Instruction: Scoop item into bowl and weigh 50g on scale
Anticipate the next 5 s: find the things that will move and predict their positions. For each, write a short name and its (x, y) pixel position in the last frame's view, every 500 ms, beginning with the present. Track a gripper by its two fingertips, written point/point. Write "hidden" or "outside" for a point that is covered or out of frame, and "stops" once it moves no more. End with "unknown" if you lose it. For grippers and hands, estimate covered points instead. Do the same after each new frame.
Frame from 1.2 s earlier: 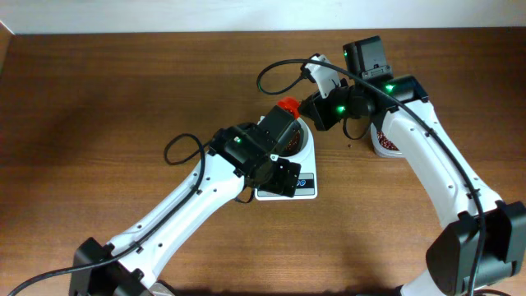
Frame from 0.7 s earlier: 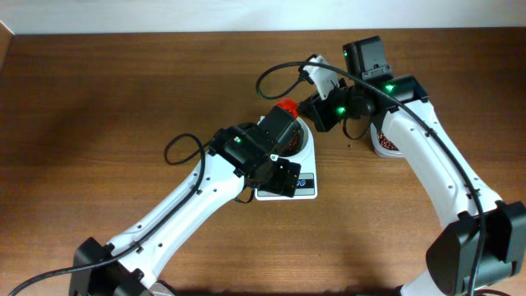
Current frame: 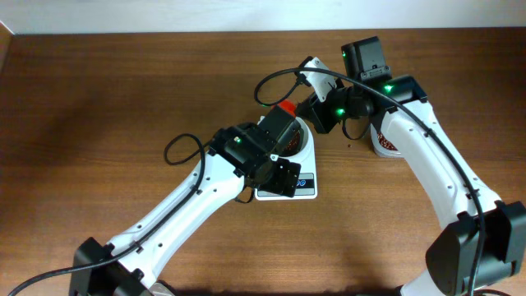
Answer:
red plastic scoop: (302, 109) (302, 111) (302, 112) (298, 114) (317, 107) (384, 115) (416, 132) (421, 136) (427, 137) stops
robot's right gripper: (297, 112)/(297, 112) (300, 114)/(300, 114) (298, 114)/(298, 114) (301, 118)/(301, 118) (300, 112)/(300, 112) (400, 108)/(401, 108) (404, 133)/(404, 133) (430, 132)/(465, 139) (400, 104)/(441, 109) stops

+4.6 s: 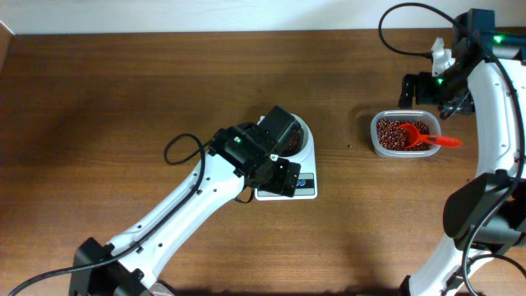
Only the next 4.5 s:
robot's left gripper: (247, 174)/(289, 183) (248, 174)/(289, 183) (247, 174)/(289, 183) (247, 174)/(289, 183) (247, 174)/(289, 183) (247, 174)/(289, 183) (247, 174)/(289, 184) (236, 164)/(281, 173) (164, 155)/(203, 157) (155, 179)/(198, 182)
robot's right gripper: (400, 104)/(441, 109) (419, 90)/(466, 94) (451, 95)/(513, 98) (412, 141)/(464, 140) (356, 141)/(395, 131) (357, 191)/(395, 181) (365, 185)/(406, 175) stops

